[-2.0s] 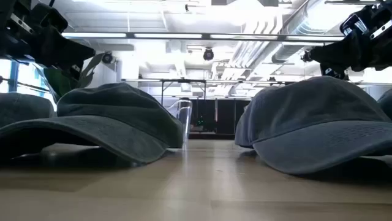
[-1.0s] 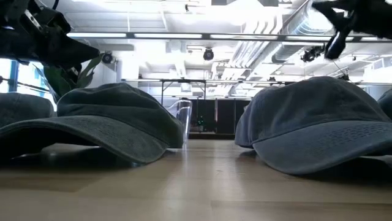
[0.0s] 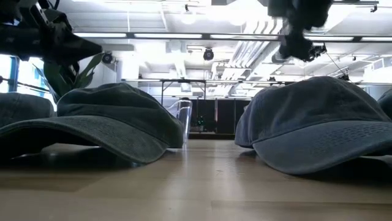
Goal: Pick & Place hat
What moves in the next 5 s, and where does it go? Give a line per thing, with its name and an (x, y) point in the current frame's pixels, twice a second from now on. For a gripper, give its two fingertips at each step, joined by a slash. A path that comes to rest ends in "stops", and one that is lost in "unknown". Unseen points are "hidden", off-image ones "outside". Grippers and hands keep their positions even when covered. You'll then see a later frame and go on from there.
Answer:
blue-grey baseball cap: (317, 125) (315, 125) (322, 112) (278, 49) (262, 10) hidden hidden hidden hidden hidden hidden
robot's left gripper: (102, 49)/(102, 49) (112, 40)/(112, 40) (158, 26)/(158, 26) outside outside outside outside outside outside outside outside
robot's right gripper: (299, 43)/(290, 68) (310, 93)/(295, 114) (329, 68)/(325, 77) outside outside outside outside outside outside outside outside

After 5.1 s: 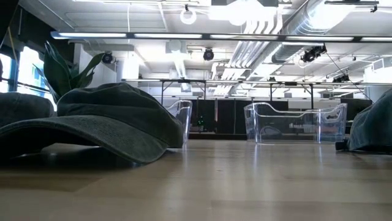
blue-grey baseball cap: hidden hidden hidden hidden hidden hidden (284, 16) (294, 43) (280, 67) (282, 92) (289, 105)
robot's left gripper: outside outside outside outside outside outside (237, 3)/outside (216, 1)/outside (191, 17)/(189, 9) (192, 15)/(190, 7) (203, 4)/outside
robot's right gripper: outside outside outside outside outside outside outside (290, 10)/(290, 10) (268, 45)/(268, 46) (279, 76)/(279, 77) (284, 87)/(282, 88)

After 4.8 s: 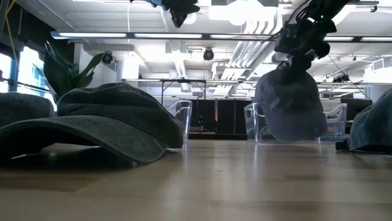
blue-grey baseball cap: (290, 103) (288, 107) (286, 107) (288, 111) stops
robot's left gripper: (200, 8)/(198, 1) (203, 4)/outside (203, 4)/outside (203, 4)/outside (203, 4)/outside (208, 7)/outside (212, 11)/(210, 3) (170, 25)/(166, 14) (70, 50)/(62, 36) (113, 46)/(113, 35) (101, 91)/(101, 83)
robot's right gripper: (283, 84)/(282, 85) (287, 88)/(282, 90) (284, 83)/(281, 85) (287, 87)/(283, 88) (290, 79)/(288, 78) (266, 28)/(269, 41) (280, 19)/(282, 38) (288, 29)/(284, 49) (290, 1)/(277, 26) outside/(231, 19) (155, 71)/(162, 87)

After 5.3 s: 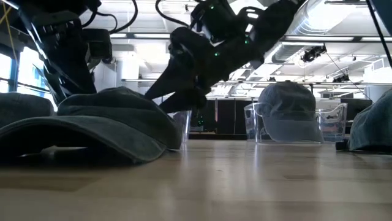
dark green baseball cap: (96, 125) (116, 103) (149, 66) (197, 20) hidden hidden hidden hidden hidden hidden hidden
robot's left gripper: (96, 104)/(94, 92) (109, 70)/(102, 48) (143, 9)/outside outside outside outside outside outside outside outside outside
robot's right gripper: (147, 98)/(154, 112) (137, 77)/(138, 79) outside outside outside outside outside outside outside outside outside

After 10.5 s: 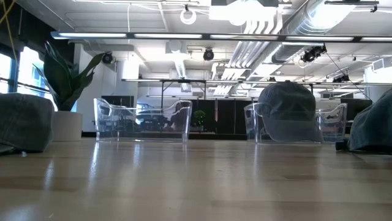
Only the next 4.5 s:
dark green baseball cap: hidden hidden (156, 41) (151, 65) (149, 81) (151, 90) (156, 98) (159, 99) (163, 97) (167, 95)
robot's left gripper: outside outside (149, 33)/(149, 33) (143, 58)/(143, 58) (136, 68)/(135, 68) (138, 79)/(135, 76) (136, 70)/(134, 67) (139, 64)/(139, 63) (153, 63)/(149, 54) (162, 69)/(156, 59)
robot's right gripper: outside outside (165, 9)/(165, 10) (158, 41)/(158, 41) (154, 57)/(155, 58) (157, 67)/(157, 68) (166, 57)/(164, 66) (166, 60)/(166, 61) (166, 56)/(166, 56) (167, 50)/(166, 50)

